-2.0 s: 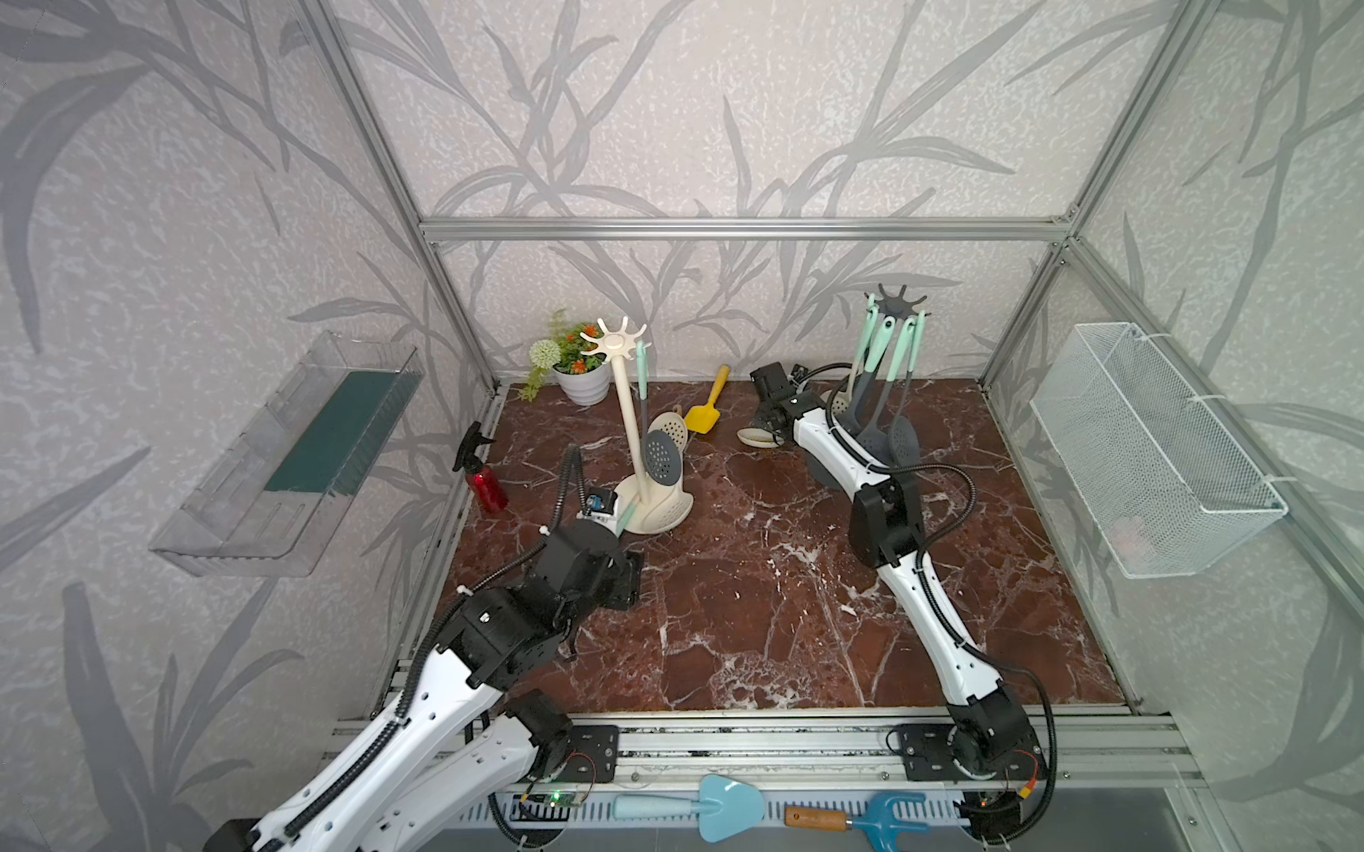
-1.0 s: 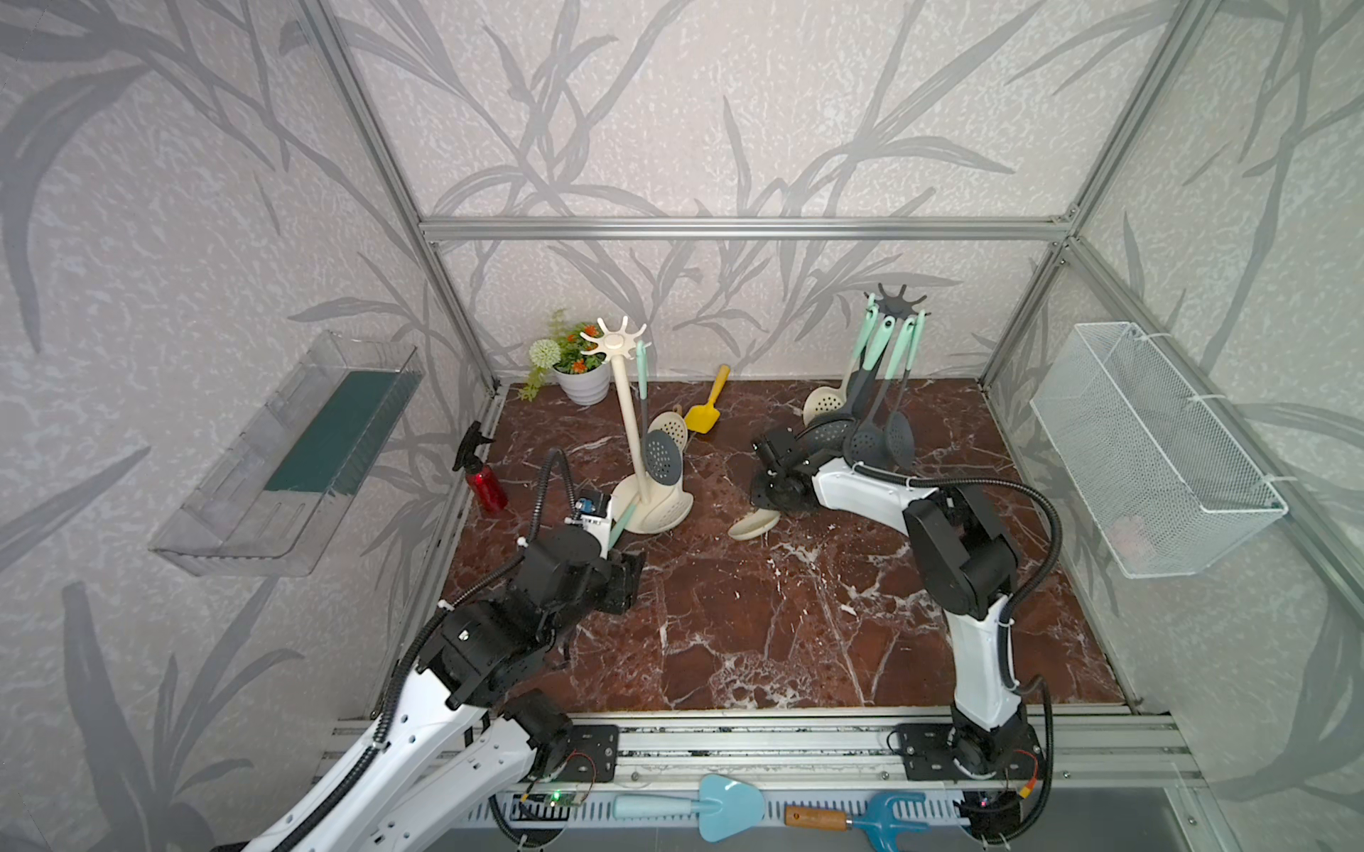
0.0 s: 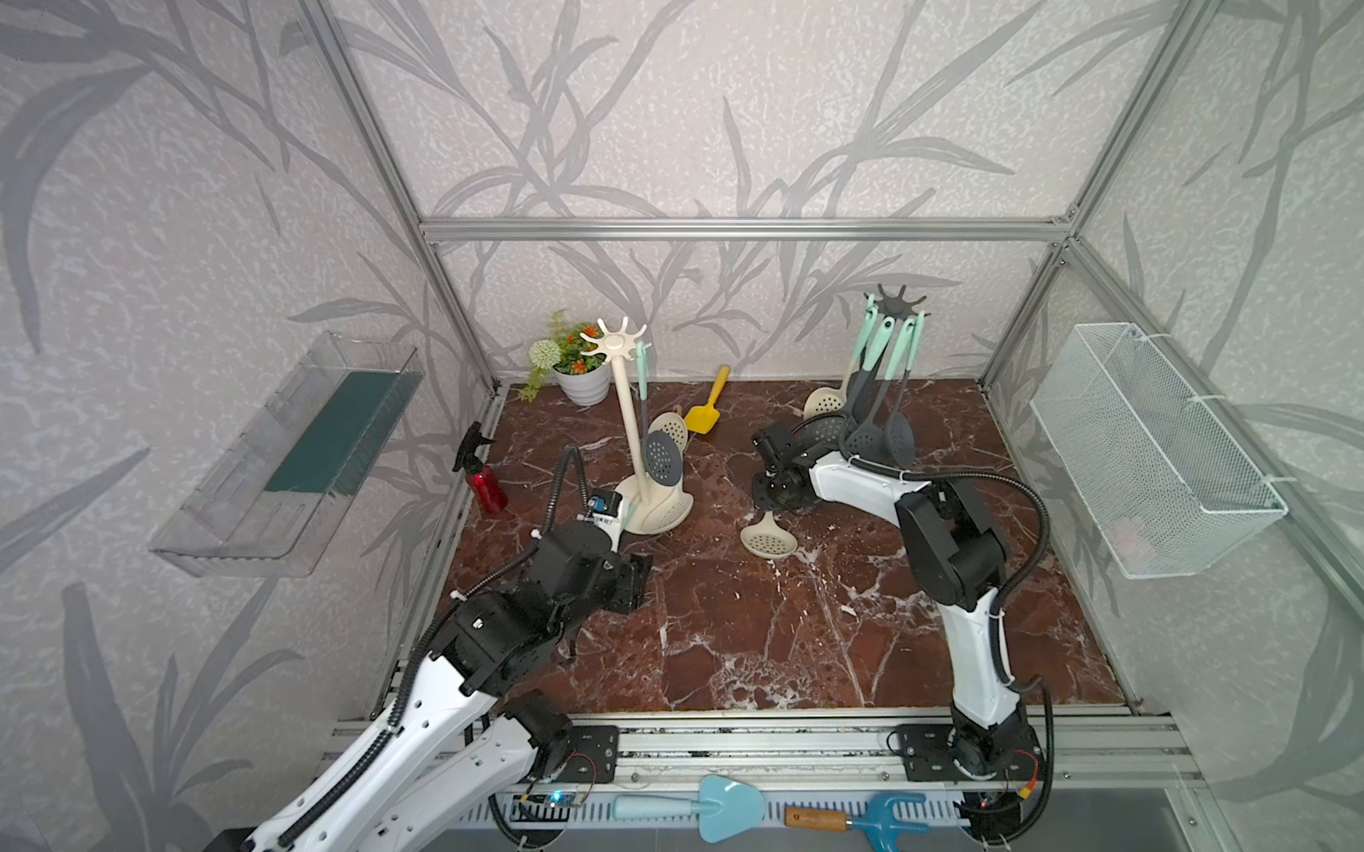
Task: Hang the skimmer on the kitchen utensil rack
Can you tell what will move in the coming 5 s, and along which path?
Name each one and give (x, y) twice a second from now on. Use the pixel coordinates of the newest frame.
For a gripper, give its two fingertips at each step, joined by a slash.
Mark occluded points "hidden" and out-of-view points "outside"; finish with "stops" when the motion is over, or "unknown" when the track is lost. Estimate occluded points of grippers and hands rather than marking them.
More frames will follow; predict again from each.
cream skimmer with mint handle: (767, 513) (773, 518) (773, 513) (765, 499) (739, 489) (708, 482) (697, 477) (695, 473) (689, 475) (682, 477) (667, 470)
robot's left gripper: (618, 551)/(653, 559) (622, 551)/(656, 559) (637, 546)/(669, 552) (646, 531)/(678, 538) (584, 499)/(622, 499) (560, 512)/(598, 507) (559, 515)/(602, 509) (565, 515)/(614, 509) stops
robot's right gripper: (759, 500)/(772, 500) (767, 508)/(771, 507) (756, 491)/(760, 490) (748, 478)/(751, 475) (719, 475)/(722, 471) (686, 467)/(689, 464) (676, 463)/(680, 460) (673, 458)/(677, 454) (672, 462)/(675, 458) (667, 459)/(671, 456) (662, 450)/(664, 448)

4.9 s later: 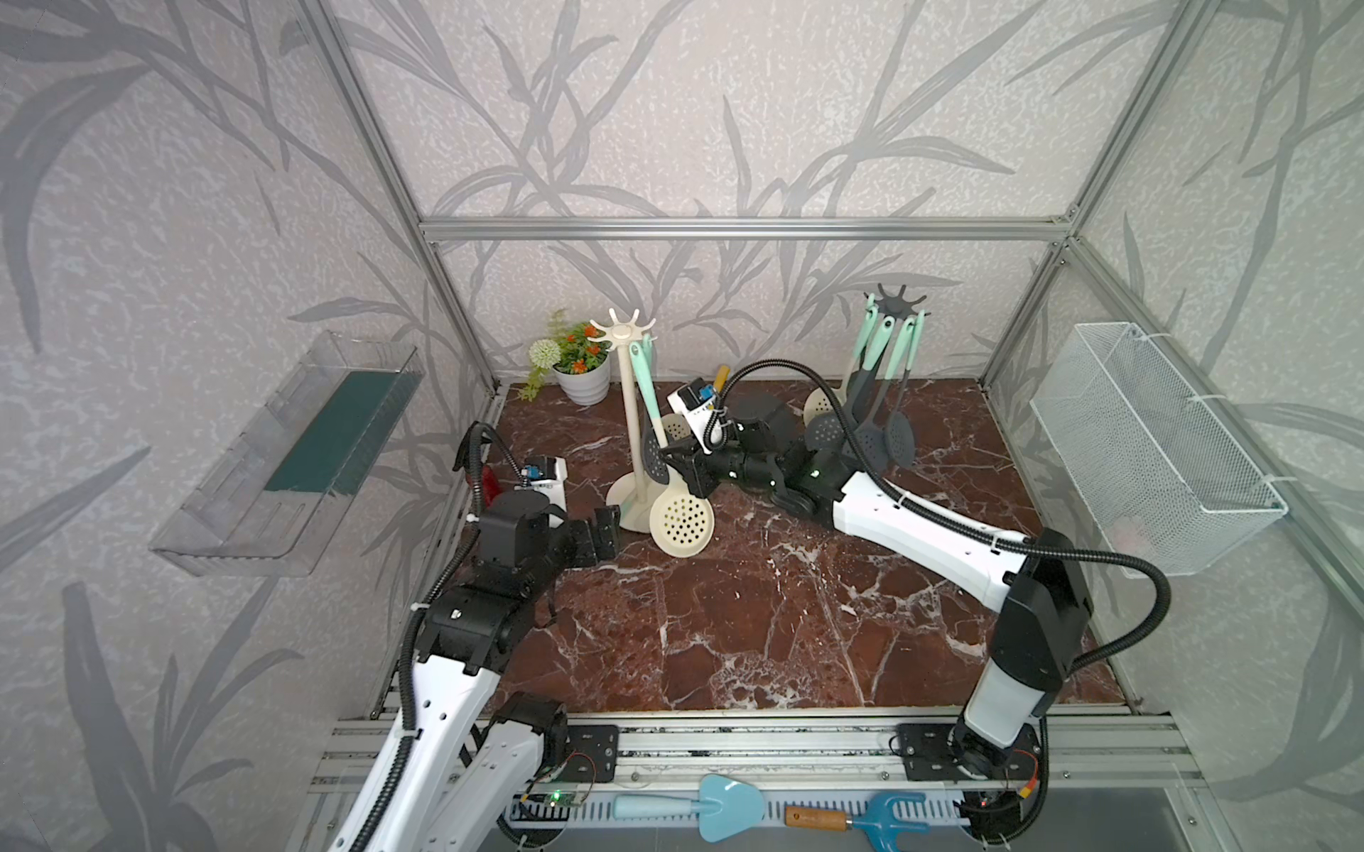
cream skimmer with mint handle: (669, 471) (656, 465) stops
robot's left gripper: (563, 515)/(618, 510) (564, 516)/(618, 511) (565, 515)/(618, 511) (583, 507)/(629, 507) (610, 454)/(649, 457) (622, 413)/(649, 414) (641, 404)/(649, 405) stops
robot's right gripper: (662, 453)/(664, 450) (654, 445)/(656, 444) (636, 448)/(637, 447) (639, 440)/(639, 440) stops

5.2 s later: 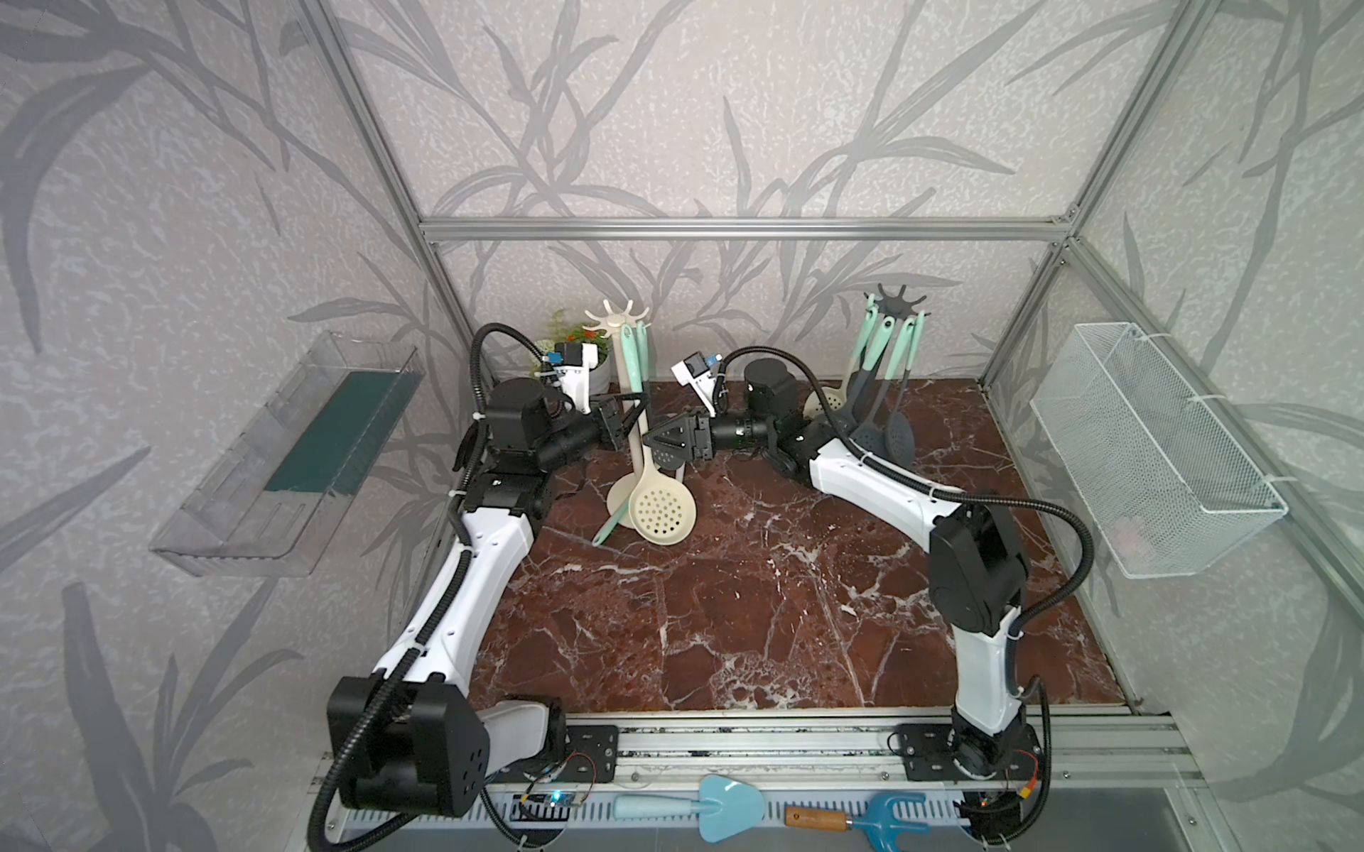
cream skimmer with wooden handle: (676, 475) (676, 475) (676, 475) (676, 475) (676, 475) (676, 475) (678, 477) (695, 485) (729, 501) (736, 481) (743, 458)
yellow toy shovel: (708, 405) (708, 405) (708, 405) (708, 405) (708, 405) (708, 405) (708, 404) (721, 403) (748, 405) stops
robot's left gripper: (643, 397)/(644, 397) (636, 394)/(641, 394) (609, 421)/(633, 417) (571, 478)/(607, 470) (556, 495)/(596, 485) (554, 498)/(594, 488) (553, 498)/(592, 488) (553, 497)/(592, 489) (556, 497)/(594, 489) (562, 496)/(600, 489) (571, 492)/(607, 487)
robot's right gripper: (645, 440)/(650, 434) (673, 419)/(686, 408) (699, 448)/(716, 439) (708, 461)/(726, 461) (692, 472)/(710, 476) (675, 465)/(692, 472) (670, 470)/(686, 475) (689, 473)/(694, 475) (726, 486)/(731, 487) (730, 469)/(735, 470) (734, 442)/(739, 441)

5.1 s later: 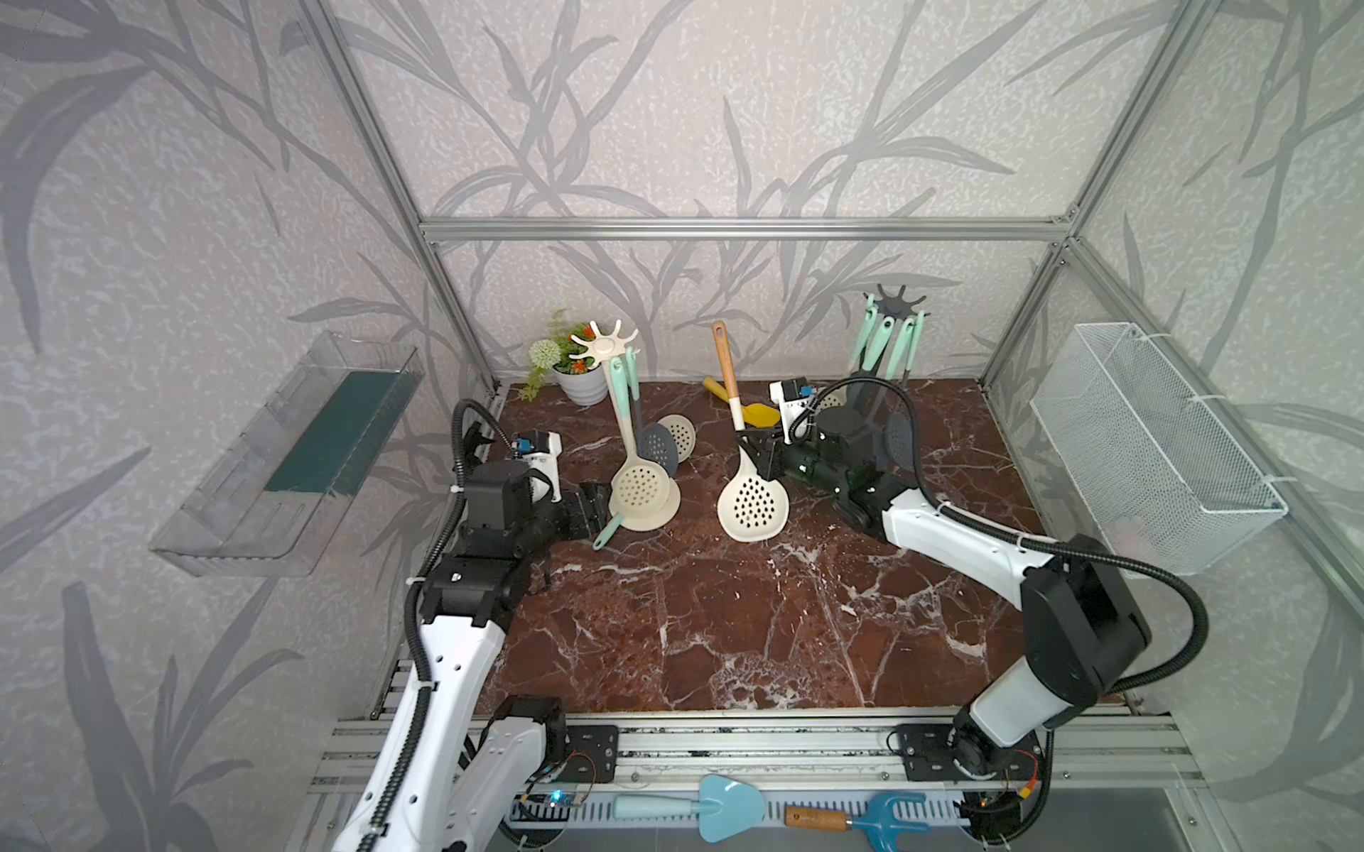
cream skimmer with wooden handle: (744, 454) (731, 460) (704, 490) (691, 503) (681, 512) (671, 520) (666, 515) (662, 506) (650, 499) (630, 504) (624, 502)
robot's left gripper: (574, 491)/(611, 486) (604, 479)/(634, 481) (610, 464)/(637, 469) (620, 432)/(642, 438) (644, 431)/(646, 432) (656, 433)/(659, 436) (659, 435)/(665, 439) (574, 444)/(614, 443) (526, 474)/(583, 460) (516, 482)/(576, 465) (516, 483)/(576, 466)
robot's right gripper: (737, 435)/(741, 434) (718, 445)/(722, 441) (687, 474)/(690, 470) (669, 490)/(672, 484) (653, 500)/(656, 494) (644, 503)/(649, 487) (644, 498)/(645, 492) (654, 473)/(657, 468) (633, 471)/(637, 467) (611, 481)/(615, 477) (611, 476)/(616, 472)

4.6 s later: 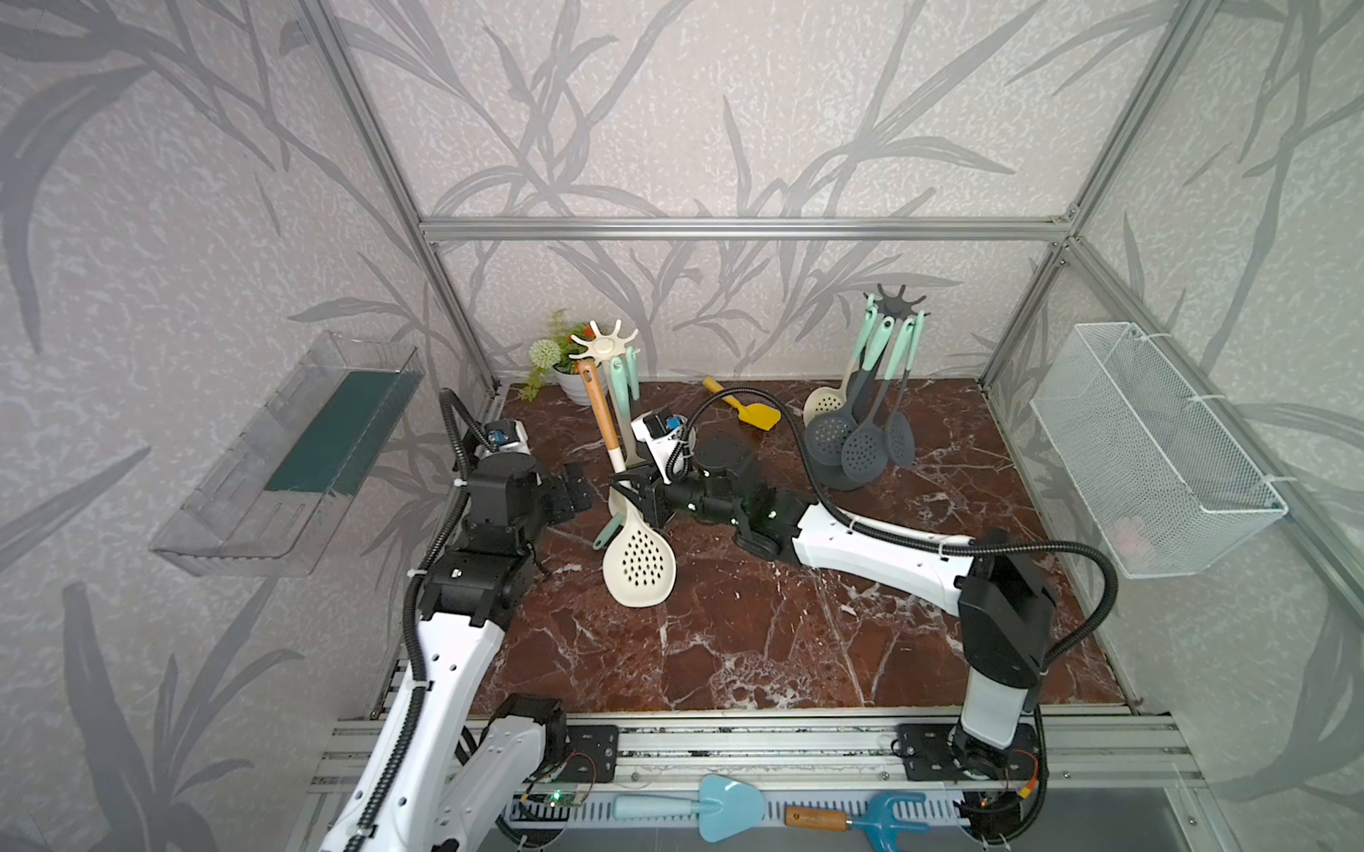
cream skimmer with wooden handle: (627, 505) (623, 502) (620, 494) (614, 472) (612, 459) stops
robot's left gripper: (515, 482)/(576, 465) (516, 483)/(576, 467) (516, 483)/(576, 467) (517, 488)/(577, 471) (521, 505)/(577, 487) (526, 544)/(573, 520) (549, 578)/(584, 547) (567, 580)/(588, 555) (598, 562)/(601, 555) (598, 543)/(599, 538) (581, 519)/(583, 515)
robot's right gripper: (611, 480)/(615, 476) (611, 475)/(616, 472) (609, 473)/(614, 470) (612, 482)/(632, 468) (680, 473)/(702, 458) (709, 478)/(728, 472) (704, 483)/(721, 485) (702, 471)/(719, 474) stops

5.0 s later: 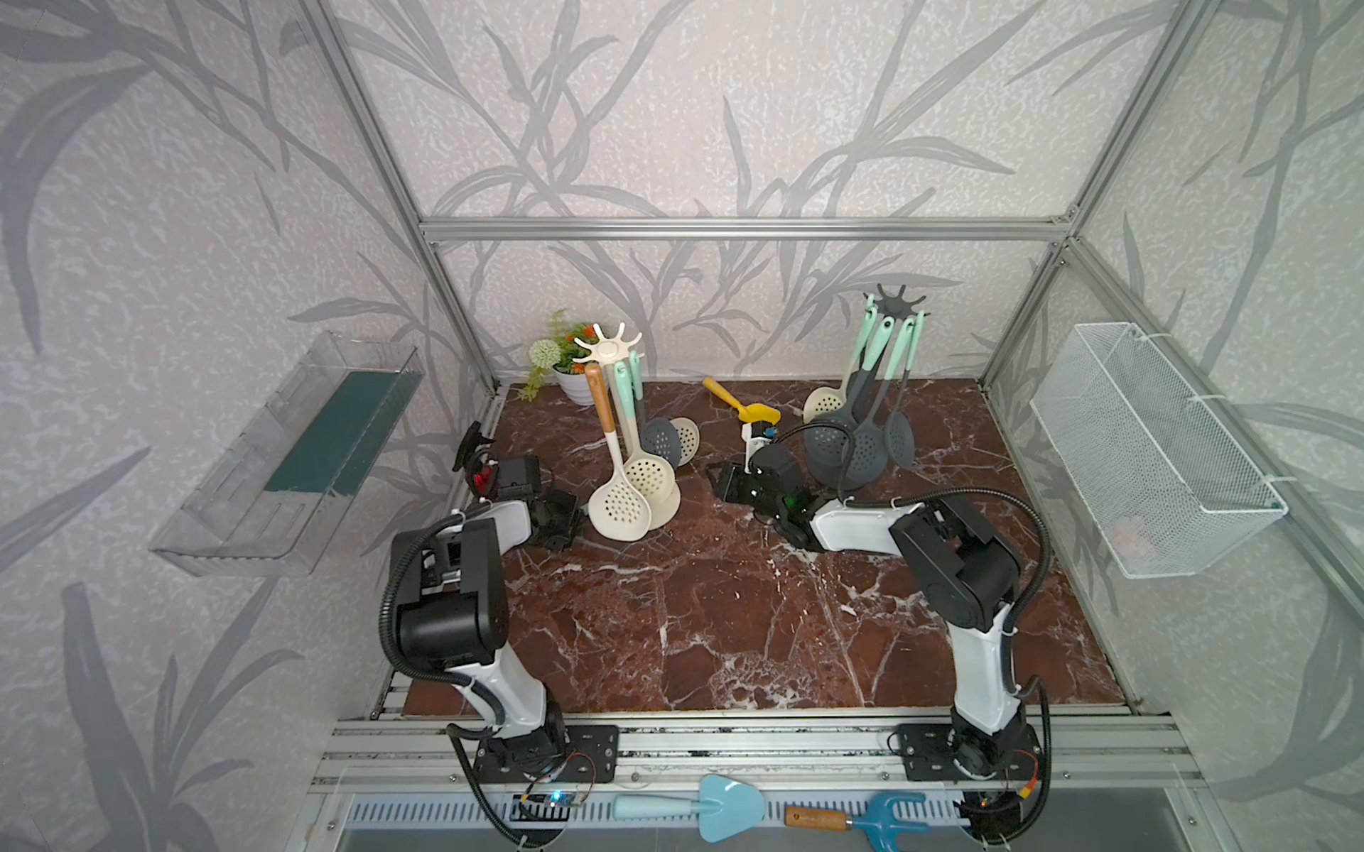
robot's left gripper: (581, 519)/(583, 515) (576, 499)/(579, 491) (581, 515)/(588, 488) (576, 511)/(584, 486) (579, 508)/(586, 488) (584, 500)/(586, 490) (584, 491)/(586, 484) (581, 448)/(581, 448) (588, 430)/(588, 430) (588, 455)/(595, 436) (594, 454)/(602, 434)
robot's right gripper: (708, 467)/(724, 469) (708, 467)/(723, 469) (708, 468)/(723, 469) (710, 466)/(726, 467) (711, 463)/(727, 463) (710, 458)/(726, 458) (709, 456)/(724, 455) (707, 454)/(722, 453) (707, 449)/(722, 448) stops

